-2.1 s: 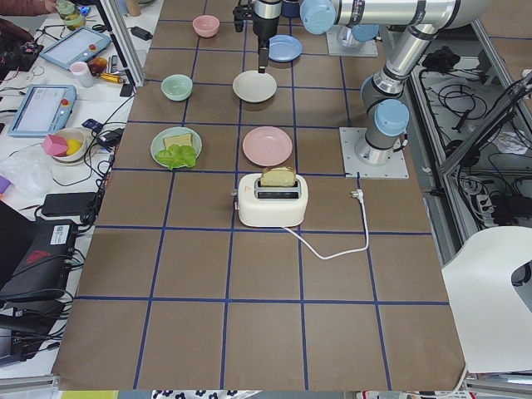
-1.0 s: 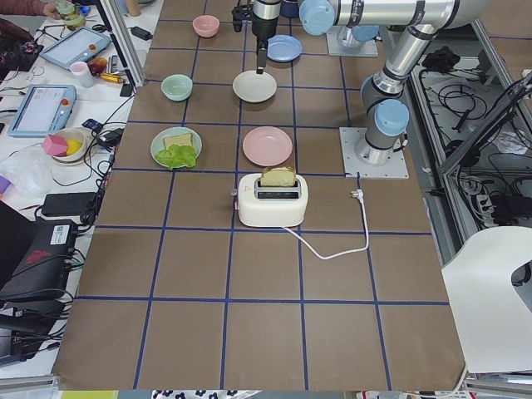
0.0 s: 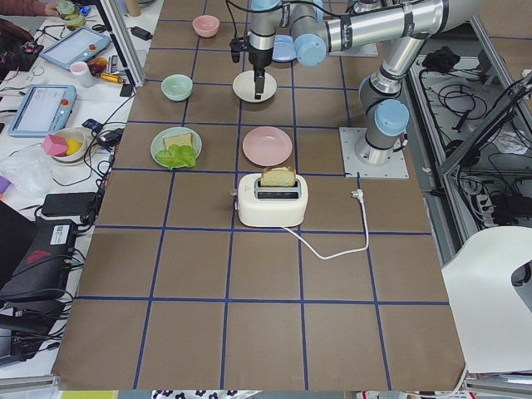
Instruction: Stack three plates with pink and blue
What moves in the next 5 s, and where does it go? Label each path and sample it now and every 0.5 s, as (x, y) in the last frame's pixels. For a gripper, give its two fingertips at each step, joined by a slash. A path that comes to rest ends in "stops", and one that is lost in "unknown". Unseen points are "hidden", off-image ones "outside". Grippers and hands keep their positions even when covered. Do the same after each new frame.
robot's left gripper: (258, 99)/(257, 83) (265, 109)/(263, 93) (269, 115)/(267, 105) (269, 119)/(267, 110) (269, 125)/(267, 117) (269, 128)/(267, 120) (268, 128)/(267, 121) (268, 130)/(267, 124) (266, 130)/(266, 127) stops

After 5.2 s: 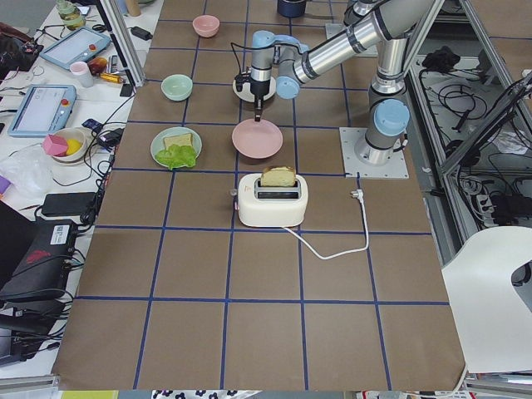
pink plate: (257, 138) (247, 115) (241, 95) (247, 85) (253, 76) (255, 77) (256, 79) (254, 80) stops
blue plate: (282, 48) (282, 48) (282, 48) (282, 48) (282, 48) (282, 48) (281, 47) (279, 44) (276, 41) (273, 36) (268, 29)
robot's left gripper: (258, 123)/(258, 122) (247, 99)/(247, 98) (243, 81)/(243, 80) (248, 70)/(248, 70) (254, 64)/(255, 64) (258, 65)/(258, 65) (258, 66)/(258, 66) (257, 68)/(257, 67) (256, 70)/(256, 70) (255, 71)/(256, 69) (255, 63)/(257, 57)
robot's right gripper: outside outside outside (275, 9)/outside (285, 29)/(284, 20) (286, 39)/(286, 33) (284, 43)/(284, 38) (284, 41)/(284, 40) (280, 33)/(280, 32) (272, 14)/(272, 14) (267, 8)/(267, 8)

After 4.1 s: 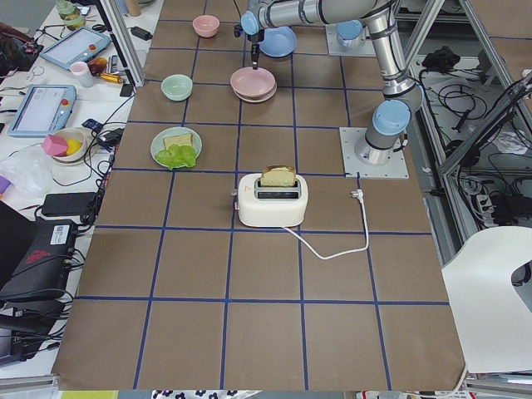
blue plate: (276, 41) (272, 34) (267, 28) (263, 26) (258, 44) (256, 60) (257, 73) (258, 83) stops
robot's left gripper: (255, 70)/(255, 70) (256, 70)/(256, 67) (254, 61)/(256, 55) (245, 57)/(247, 49) (237, 56)/(240, 46) (234, 58)/(237, 45) (233, 62)/(234, 47) (228, 63)/(230, 47) (227, 61)/(229, 45) (226, 63)/(228, 47) (230, 59)/(231, 43)
robot's right gripper: (278, 29)/(278, 29) (270, 12)/(270, 11) (266, 7)/(266, 7) (262, 15)/(262, 15) (258, 37)/(258, 37) (259, 58)/(259, 58) (261, 68)/(261, 68) (255, 68)/(253, 62) (245, 35)/(244, 25) outside outside

